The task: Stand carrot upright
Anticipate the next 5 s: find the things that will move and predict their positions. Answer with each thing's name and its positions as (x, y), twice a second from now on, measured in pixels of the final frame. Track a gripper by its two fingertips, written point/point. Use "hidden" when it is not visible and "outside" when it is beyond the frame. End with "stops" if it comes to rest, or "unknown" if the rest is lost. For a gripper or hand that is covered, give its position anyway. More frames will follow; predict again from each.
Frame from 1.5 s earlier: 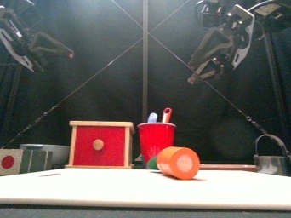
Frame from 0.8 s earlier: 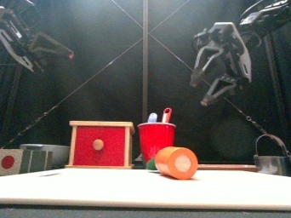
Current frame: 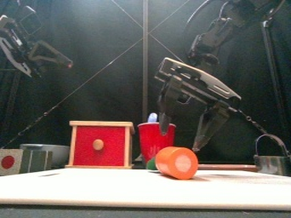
orange toy carrot with green leaves: (174, 163) (175, 162) (176, 162) (176, 161) (171, 141) (165, 122) (160, 110) (160, 128) (160, 136) stops
right gripper: (163, 135)/(195, 151) (159, 144)/(190, 154) (156, 154)/(186, 157) (152, 164)/(181, 160) (151, 142)/(174, 141) (150, 119)/(168, 122) (149, 107)/(163, 111) (148, 128)/(162, 129) (147, 139)/(161, 139) stops

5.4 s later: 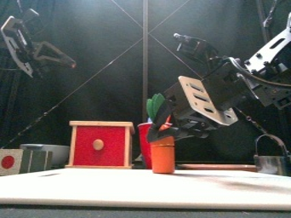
right gripper: (148, 140)/(162, 141) (149, 141)/(163, 141) (150, 142)/(164, 141) (153, 142)/(167, 141) (154, 142)/(168, 141) (152, 149)/(175, 149) (155, 140)/(179, 143) (190, 123)/(208, 124) (218, 94)/(223, 99) (225, 102)/(227, 104) (211, 102)/(213, 103)

